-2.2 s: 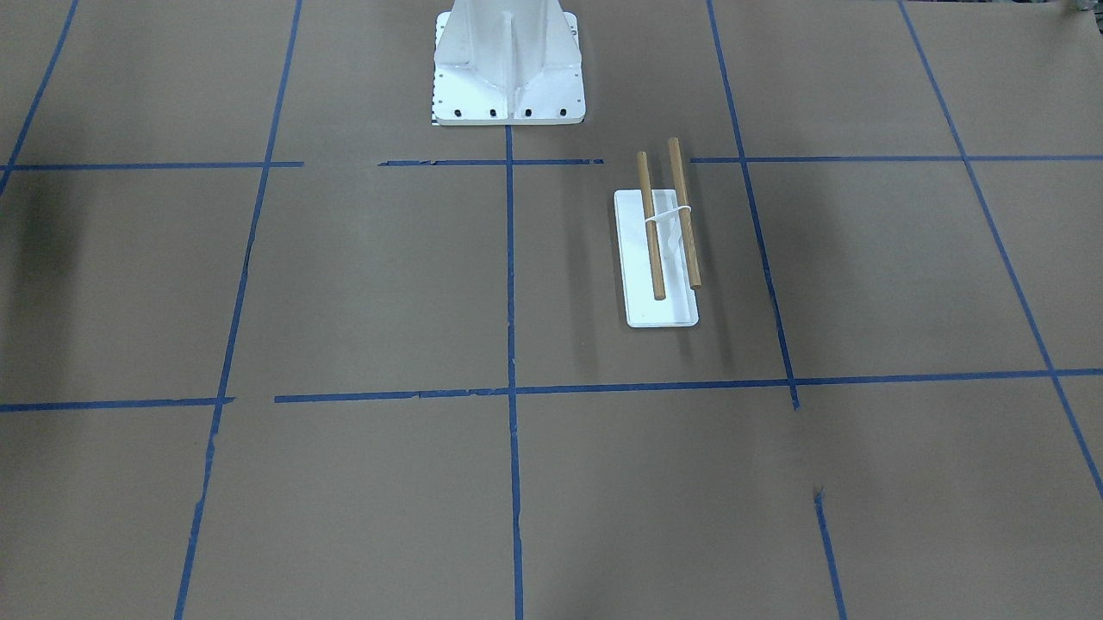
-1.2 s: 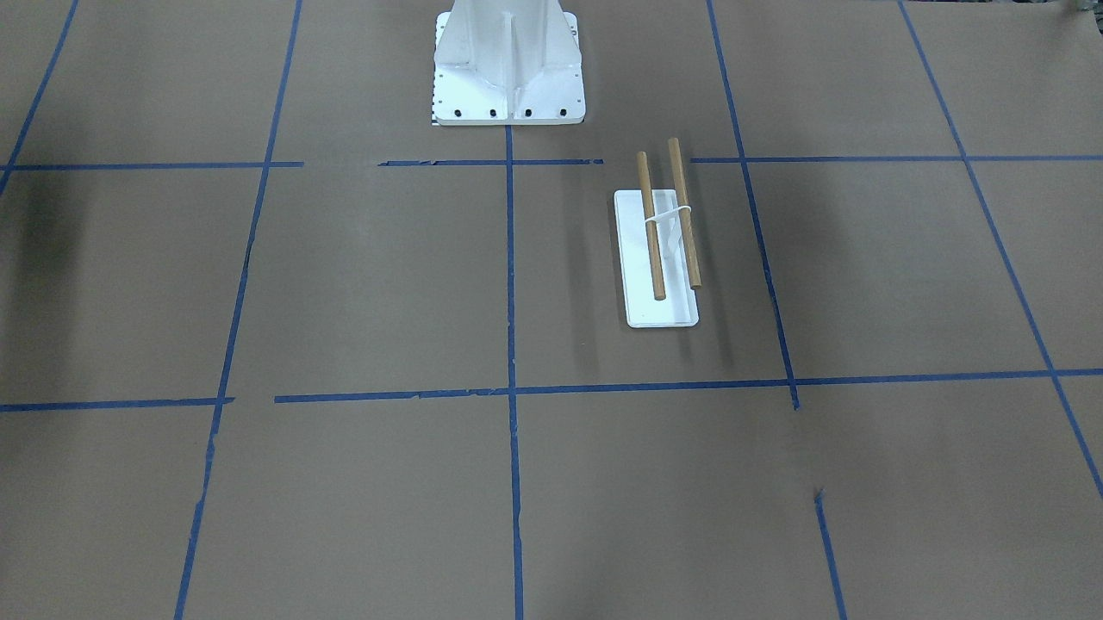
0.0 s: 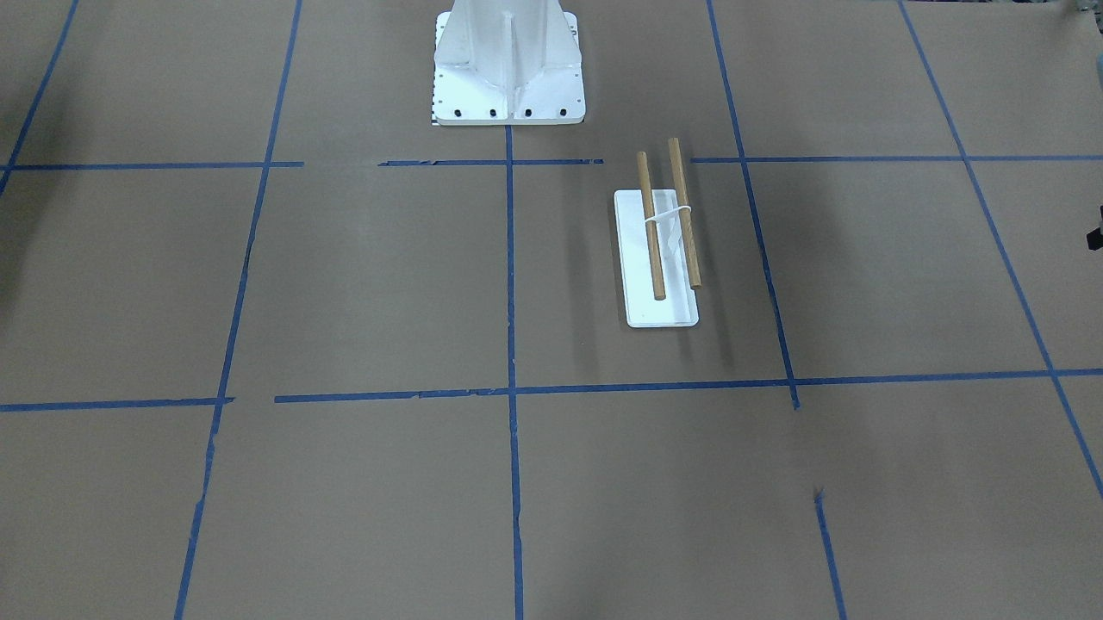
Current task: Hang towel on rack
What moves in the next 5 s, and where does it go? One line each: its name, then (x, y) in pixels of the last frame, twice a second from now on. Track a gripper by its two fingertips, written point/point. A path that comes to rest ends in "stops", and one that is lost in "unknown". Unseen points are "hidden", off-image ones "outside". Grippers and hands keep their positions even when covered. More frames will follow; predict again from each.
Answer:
purple towel: hidden hidden hidden hidden hidden hidden (85, 265) (275, 229) (410, 207) (457, 207) (494, 207)
robot's left gripper: outside/(1091, 240) outside/(1091, 239) outside/(1091, 236) outside/(1092, 235) outside/(1094, 236) outside/(1066, 243) (962, 286)/(900, 261) (744, 254)/(693, 244) (622, 219)/(578, 224) (569, 208)/(523, 219) (533, 201)/(485, 212)
robot's right gripper: outside outside outside outside outside outside (15, 211)/(12, 212) (299, 180)/(296, 180) (421, 159)/(418, 160) (472, 151)/(469, 152) (491, 147)/(488, 148)

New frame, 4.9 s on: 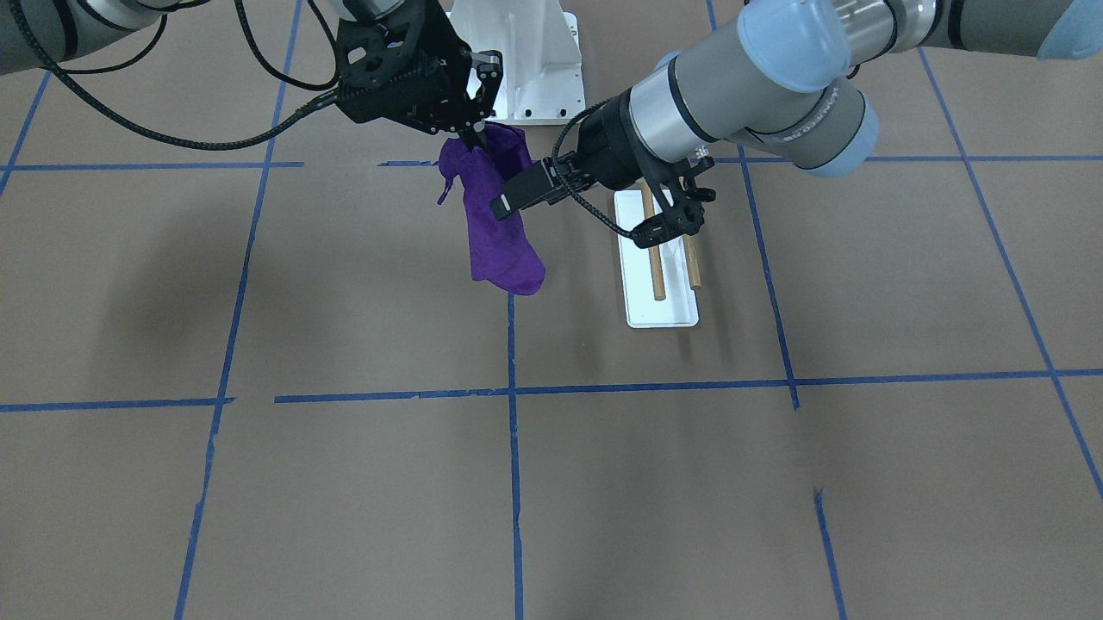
purple towel: (495, 207) (494, 207) (493, 207) (508, 212) (567, 230) (650, 248) (668, 247) (682, 248) (679, 255) stops
robot's left gripper: (538, 203)/(490, 214) (512, 195)/(465, 205) (486, 202)/(474, 204) (483, 203)/(481, 203) (568, 194)/(565, 194) (670, 222)/(668, 221) (724, 244)/(718, 243) (750, 255)/(715, 247) (783, 269)/(736, 262) (878, 298)/(826, 282) (1069, 318)/(1003, 294)
robot's right gripper: (488, 148)/(486, 149) (498, 144)/(495, 145) (494, 144)/(491, 145) (495, 144)/(468, 153) (434, 143)/(360, 166) (384, 172)/(309, 193) (373, 185)/(297, 203) (363, 190)/(288, 207) (299, 216)/(222, 229) (130, 264)/(48, 273) outside

